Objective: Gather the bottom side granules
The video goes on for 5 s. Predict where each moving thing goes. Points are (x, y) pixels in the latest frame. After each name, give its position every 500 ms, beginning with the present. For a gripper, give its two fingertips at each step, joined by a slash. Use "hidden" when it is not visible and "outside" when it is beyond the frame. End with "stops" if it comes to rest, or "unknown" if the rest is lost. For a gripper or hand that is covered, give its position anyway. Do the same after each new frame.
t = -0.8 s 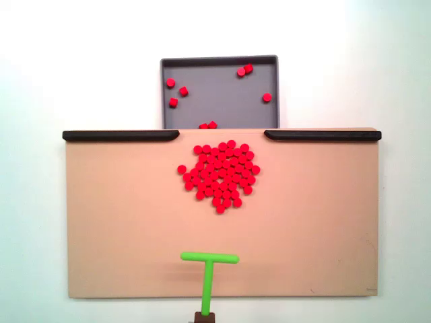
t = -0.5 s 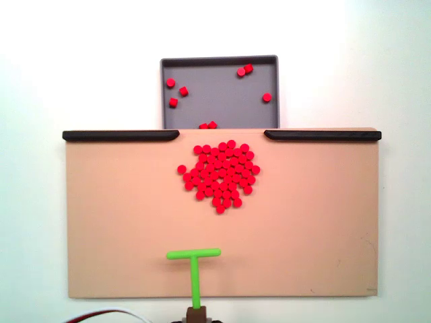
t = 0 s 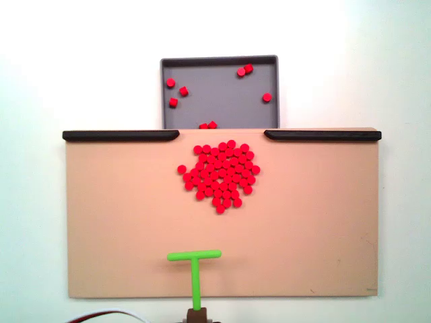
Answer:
green T-shaped pusher with brown handle: (196, 289) (197, 289) (199, 290) (202, 289) (208, 281) (217, 269) (226, 258) (225, 257) (225, 249) (224, 231) (224, 224)
pile of red granules: (221, 175) (221, 175) (221, 175) (221, 175) (221, 175) (221, 175) (221, 175) (221, 175) (221, 175) (221, 169) (222, 165)
black robot gripper: (182, 322)/(214, 322) (183, 322)/(215, 322) (185, 322)/(217, 322) (188, 322)/(220, 321) (194, 314)/(226, 313) (203, 299)/(233, 299) (211, 285)/(240, 285) (211, 283)/(240, 284) (211, 275)/(240, 275) (211, 256)/(239, 257) (211, 249)/(239, 250)

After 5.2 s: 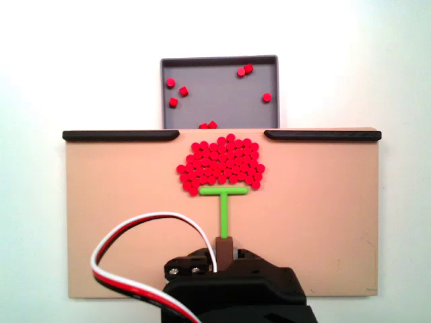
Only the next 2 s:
green T-shaped pusher with brown handle: (224, 224) (212, 269) (197, 280) stops
black robot gripper: (211, 249)/(239, 250) (195, 304)/(229, 305) (180, 318)/(215, 318) stops

